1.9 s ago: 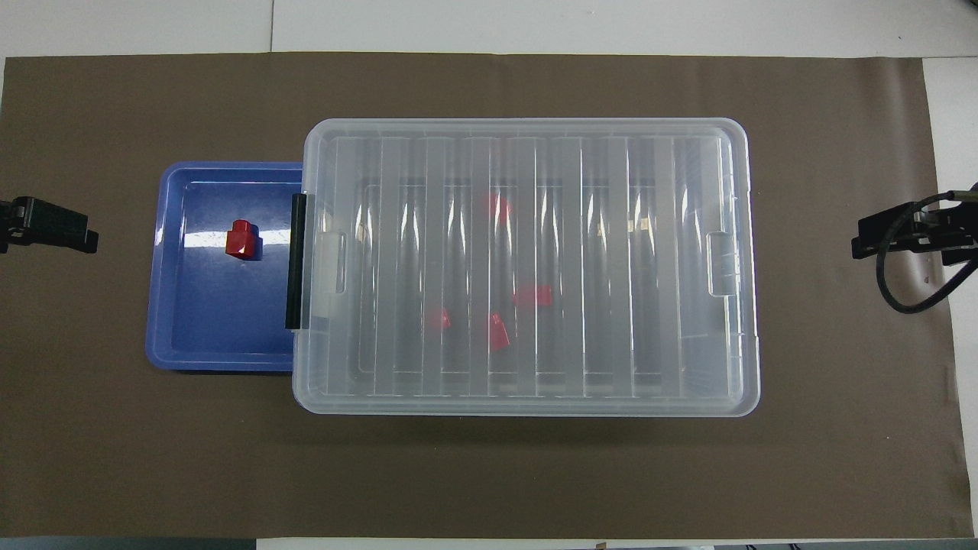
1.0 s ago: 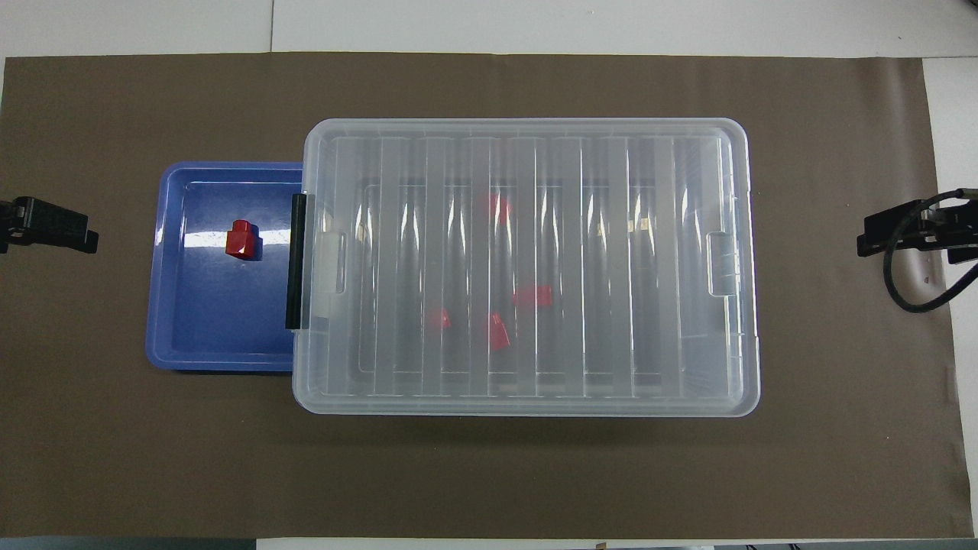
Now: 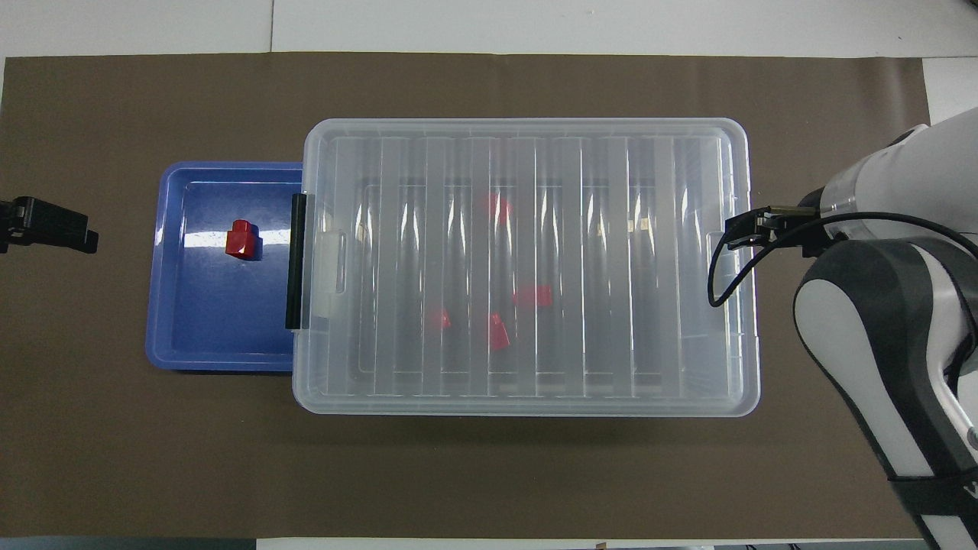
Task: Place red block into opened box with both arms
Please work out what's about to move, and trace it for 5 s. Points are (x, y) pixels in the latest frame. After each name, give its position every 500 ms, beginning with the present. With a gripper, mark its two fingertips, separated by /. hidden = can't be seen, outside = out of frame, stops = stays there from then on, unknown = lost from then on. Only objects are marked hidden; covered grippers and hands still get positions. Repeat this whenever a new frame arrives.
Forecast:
clear ribbed plastic lid: (527, 266) (527, 266) (533, 266) (554, 266) (582, 266) (609, 266) (634, 267) (658, 269) (665, 269) (691, 269) (705, 269)
red block: (241, 240) (241, 240) (241, 240) (241, 240) (241, 240) (241, 240) (241, 240) (243, 238) (234, 238) (173, 245) (300, 258)
robot's left gripper: (81, 239)/outside (81, 240)/outside (94, 234)/(12, 235) (147, 225)/(75, 225) (195, 215)/(133, 215) (238, 221)/(183, 219) (260, 234)/(209, 236) (252, 236)/(233, 236) (218, 236)/(197, 237) (182, 246)/(157, 246) (304, 262)/(279, 261)
robot's right gripper: (808, 247)/(740, 241) (776, 253)/(711, 246) (786, 261)/(722, 259) (813, 260)/(749, 260) (860, 256)/(797, 260) (878, 255)/(815, 260) (914, 256)/(849, 262) (931, 258)/(866, 266) (944, 260)/(879, 269) (965, 262)/(900, 272) outside/(916, 275)

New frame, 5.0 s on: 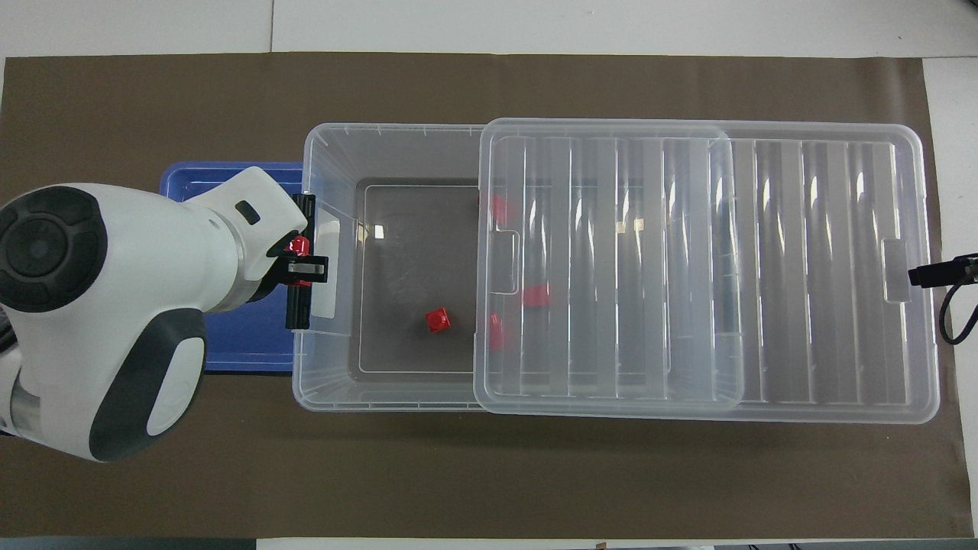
red block: (298, 258) (361, 254) (400, 254) (414, 260) hidden hidden (399, 238) stops
robot's left gripper: (300, 261)/(275, 260) (381, 250)/(358, 250) (409, 246)/(388, 246) (419, 255)/(400, 254) (415, 253)/(396, 253) (417, 243)/(398, 246) (423, 222)/(367, 230) (407, 231)/(345, 241) (374, 250)/(304, 261) (281, 247)/(210, 251) (208, 224)/(135, 226)
robot's right gripper: outside/(915, 275) outside/(923, 273) outside/(917, 256) outside/(904, 246) (939, 242)/(855, 244) (940, 243)/(856, 245) (941, 244)/(858, 246) (941, 244)/(871, 248) outside/(976, 263) outside (966, 268)/(966, 268)

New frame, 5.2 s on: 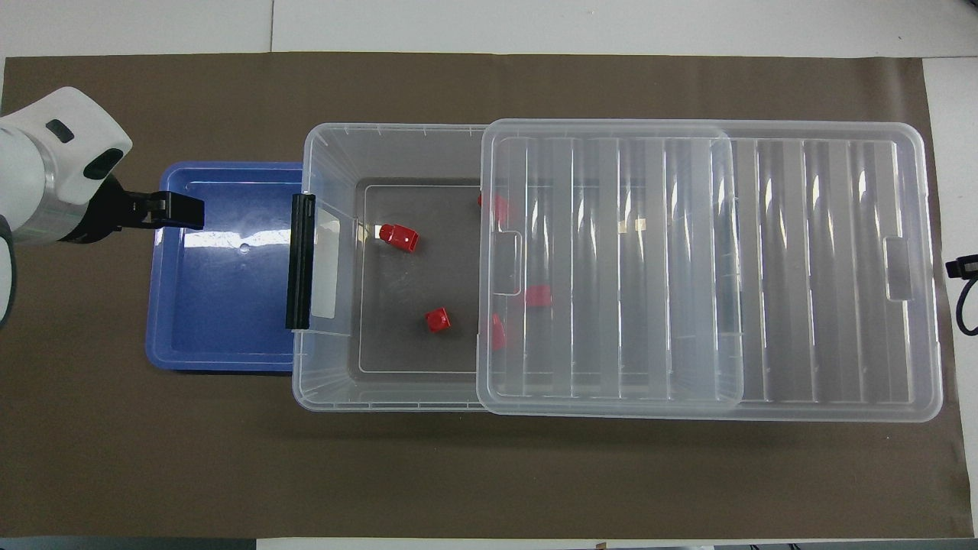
clear ribbed plastic lid: (707, 269) (707, 269) (671, 264) (636, 264) (600, 264) (562, 264) (545, 264) (532, 264) stops
robot's left gripper: (193, 216)/(118, 218) (166, 202)/(85, 204) (165, 209)/(85, 210) (124, 216)/(44, 217) (100, 223)/(17, 224) (89, 238)/(5, 238) stops
robot's right gripper: (957, 268)/(957, 268) (925, 265)/(925, 265) (896, 258)/(896, 258) (852, 252)/(852, 252) (812, 249)/(811, 249) (789, 249)/(788, 249) (772, 250)/(772, 250) (761, 251)/(761, 251) (769, 250)/(769, 250) (844, 245)/(843, 245) (913, 262)/(869, 259)

